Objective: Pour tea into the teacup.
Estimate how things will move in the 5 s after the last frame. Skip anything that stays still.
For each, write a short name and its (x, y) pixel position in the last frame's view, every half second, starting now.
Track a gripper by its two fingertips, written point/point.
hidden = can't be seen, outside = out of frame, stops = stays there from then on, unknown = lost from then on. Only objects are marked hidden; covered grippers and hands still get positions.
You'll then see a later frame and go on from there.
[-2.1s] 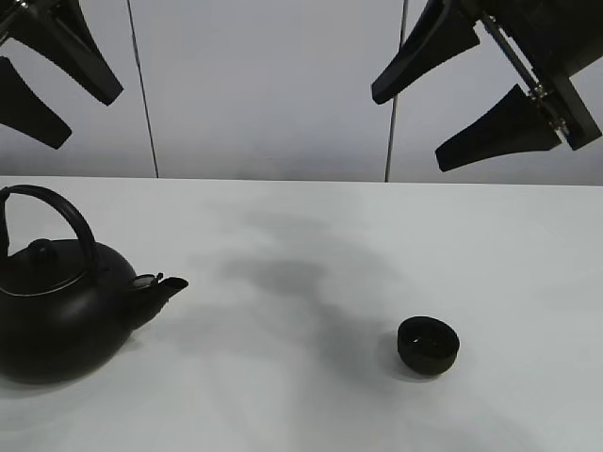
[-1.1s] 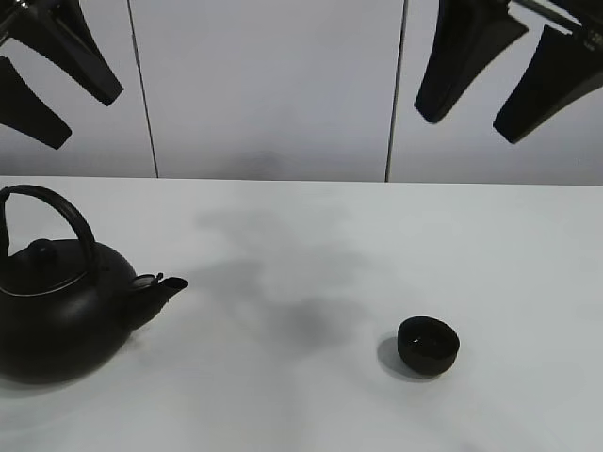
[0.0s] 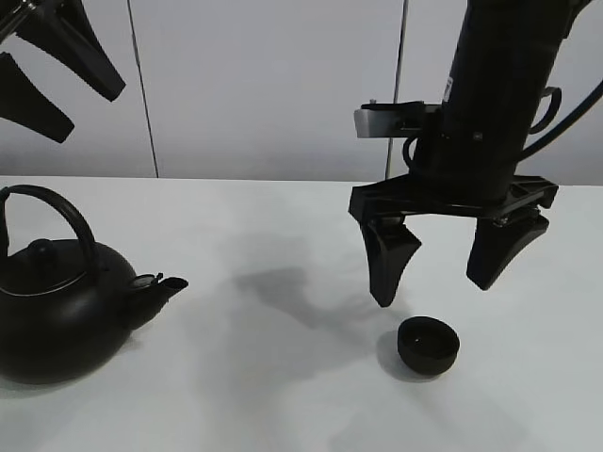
small black teacup: (428, 346) (428, 346) (426, 346) (416, 337) (363, 287) (288, 305) (257, 327) (253, 327) stops
right gripper: (383, 303)/(480, 286) (390, 329)/(485, 309) (382, 360)/(467, 346) (387, 353)/(446, 345) (333, 300)/(393, 295) (258, 322)/(319, 313) (229, 346)/(290, 335) (224, 345)/(286, 334) (282, 305)/(343, 297) (400, 224)/(456, 223) outside

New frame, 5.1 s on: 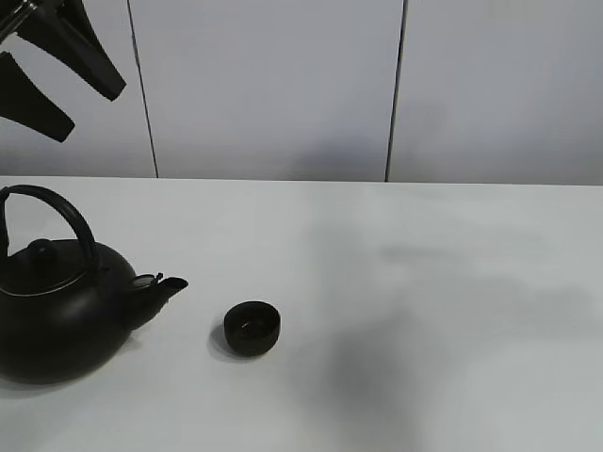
left gripper: (119, 93)/(68, 135) (119, 93)/(68, 135) (119, 93)/(68, 135) (119, 93)/(68, 135) (119, 93)/(68, 135) (119, 91)/(68, 132) (110, 51)/(60, 86) outside outside outside outside

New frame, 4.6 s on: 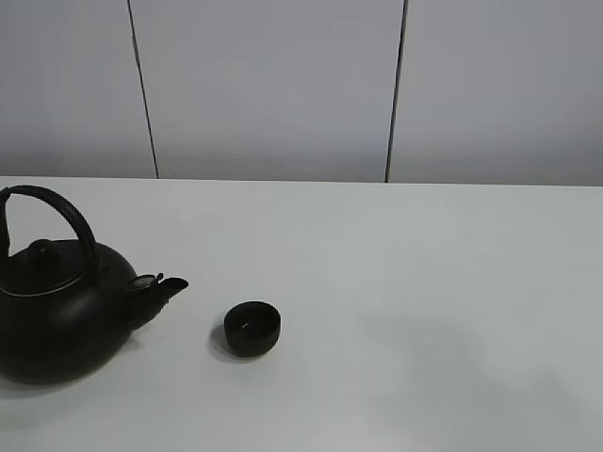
black teapot with arched handle: (58, 298) (58, 298) (58, 298) (58, 298) (58, 298) (58, 297) (56, 301) (49, 263) (70, 217) (101, 205) (115, 223)
left gripper: outside outside outside outside (16, 235)/(1, 271) (17, 227)/(2, 261) (14, 229)/(1, 254) outside outside (63, 122)/(51, 147) (84, 140)/(67, 168)

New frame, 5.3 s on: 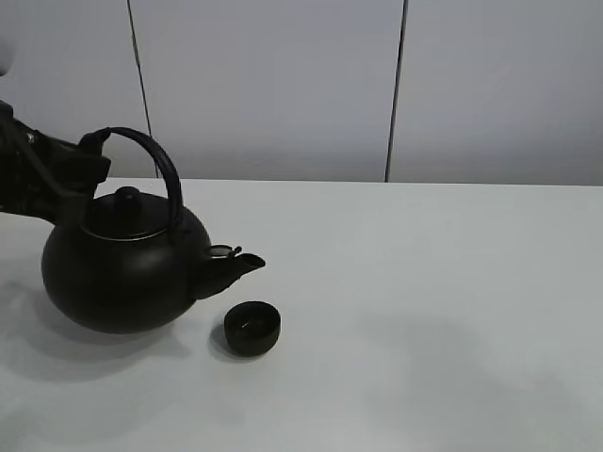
black teapot with arched handle: (139, 250) (137, 234) (132, 234) (126, 240) (120, 245) (112, 253) stops
left gripper: (107, 169)/(90, 194) (107, 154)/(90, 183) (106, 153)/(88, 188) (103, 160)/(85, 198) (97, 166)/(80, 202) (92, 175)/(75, 209) (94, 174)/(78, 208) stops

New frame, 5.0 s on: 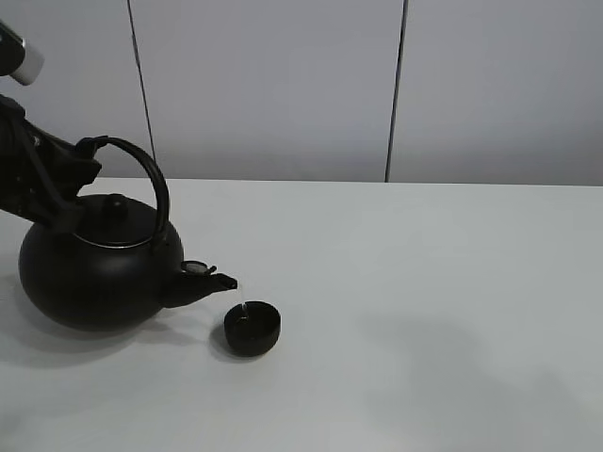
black teapot with arched handle: (112, 251) (113, 251) (126, 246) (99, 252) (63, 264) (56, 271) (64, 291) (67, 298) stops
left gripper: (98, 173)/(81, 211) (98, 173)/(81, 211) (98, 169)/(87, 195) (57, 176)/(48, 198) (12, 187)/(3, 210) (8, 194)/(1, 217) (20, 219)/(11, 242) (29, 220)/(16, 249) (22, 215)/(11, 259) (9, 215)/(4, 273) outside

